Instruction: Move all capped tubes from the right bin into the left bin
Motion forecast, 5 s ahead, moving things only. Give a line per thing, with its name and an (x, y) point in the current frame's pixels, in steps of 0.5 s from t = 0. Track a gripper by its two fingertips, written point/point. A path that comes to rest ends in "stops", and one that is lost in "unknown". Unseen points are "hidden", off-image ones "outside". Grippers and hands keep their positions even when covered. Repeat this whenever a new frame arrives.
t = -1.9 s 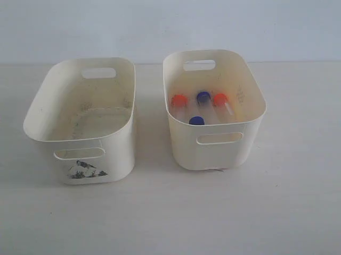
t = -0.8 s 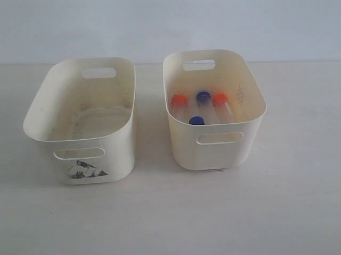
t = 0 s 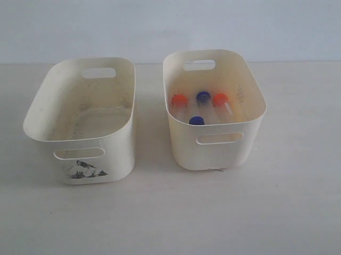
robot's right gripper: outside outside (236, 34)/(236, 34) (211, 71)/(211, 71) (194, 94)/(194, 94) (191, 100)/(191, 100) (199, 99)/(199, 99) (204, 117)/(205, 117) (197, 129)/(211, 129) (188, 117)/(214, 116) (186, 117)/(211, 116)

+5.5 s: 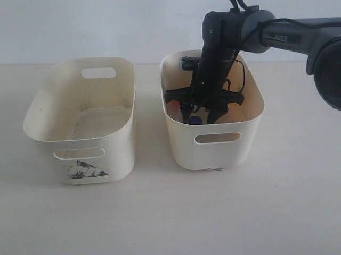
blue-capped clear tube: (197, 130) (172, 115) (146, 99) (120, 83) (85, 133) (86, 139) stops
blue-capped clear tube: (207, 110) (209, 109) (211, 109) (214, 108) stops
robot's right gripper: (185, 124)/(209, 124) (193, 127)/(209, 127) (196, 80)/(214, 80) (104, 94)/(126, 89) (84, 87)/(99, 82) (152, 74)/(152, 74) (203, 62)/(203, 62) (204, 104)/(204, 104) (203, 114)/(203, 114) (208, 114)/(208, 114) (207, 117)/(207, 117)

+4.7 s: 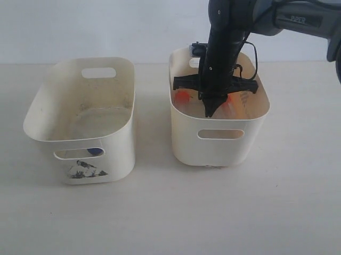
blue-capped clear tube: (215, 107) (215, 107) (213, 107) (214, 106) (217, 105) hidden hidden hidden (198, 105) stops
orange-capped clear tube: (229, 109) (230, 109) (234, 109) (240, 109) (245, 111) hidden hidden (222, 115) (225, 115) stops
cream bin with WORLD print: (217, 106) (216, 106) (214, 105) (213, 103) (219, 101) (227, 99) (218, 99) (194, 102) (198, 104) stops
robot's right gripper: (208, 114)/(208, 114) (200, 113)/(209, 114) (195, 111)/(219, 111) (194, 110)/(222, 111) (205, 114)/(235, 113) (211, 123)/(235, 122) (206, 132)/(206, 132) (197, 123)/(197, 123) (201, 98)/(206, 98) (188, 91)/(209, 95) (183, 102)/(202, 108)

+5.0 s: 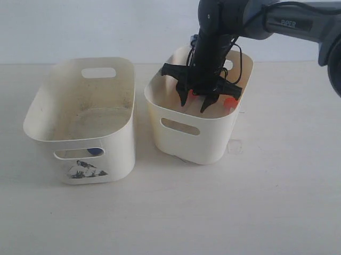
blue-capped clear tube: (86, 139) (86, 139) (86, 139) (86, 139) (86, 139) (86, 139) (86, 139) (84, 139) (76, 142) stops
blue-capped clear tube: (198, 105) (203, 105) (205, 109) (205, 110) (214, 107) (216, 100) (205, 74) (165, 46) (122, 102) (114, 113) (114, 113)
orange-capped clear tube: (184, 103) (189, 104) (192, 108) (193, 110) (188, 114) (186, 114) stops
cream bin with WORLD print: (198, 104) (202, 105) (204, 105) (205, 104) (208, 102) stops
robot's right gripper: (183, 102)/(202, 108) (186, 97)/(214, 108) (190, 111)/(213, 120) (197, 116)/(210, 118) (205, 124)/(219, 122) (204, 120)/(217, 116) (202, 87)/(217, 84) (129, 56)/(147, 54) (107, 64)/(107, 64) (194, 44)/(194, 44) (193, 85)/(193, 85)

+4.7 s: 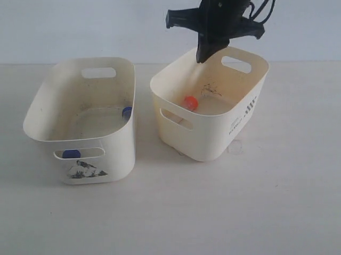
orange-capped clear tube: (184, 113) (184, 113) (184, 113) (186, 111) (188, 110) (189, 109) (189, 108) (188, 107) (188, 106) hidden hidden
cream bin with WORLD print: (208, 101) (208, 101) (208, 101) (205, 101) (201, 100) (199, 99) (199, 99) (197, 98) (197, 98) (199, 99) (201, 100)
robot's right gripper: (197, 60)/(197, 60) (192, 94)/(192, 94) (194, 107)/(194, 107) (181, 103)/(206, 116) (173, 99)/(199, 117) (171, 106)/(195, 125) (171, 108)/(194, 127) (174, 110)/(198, 129) (171, 109)/(194, 128) (185, 125)/(202, 135) (187, 131)/(201, 134)

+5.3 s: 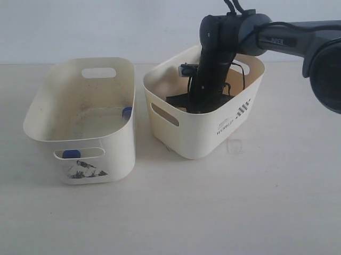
orange-capped clear tube: hidden (215, 96) (193, 67) (105, 59) (92, 122) (92, 118) (94, 117) (91, 118) (88, 119) stops
robot's right gripper: (193, 132)/(207, 131) (199, 108)/(213, 106) (192, 61)/(208, 60) (74, 48)/(93, 49) (90, 68)/(92, 68) (155, 76)/(157, 75) (154, 83)/(164, 78) (150, 97)/(168, 87) (157, 104)/(162, 101) (157, 104)/(157, 104) (177, 118)/(177, 118)

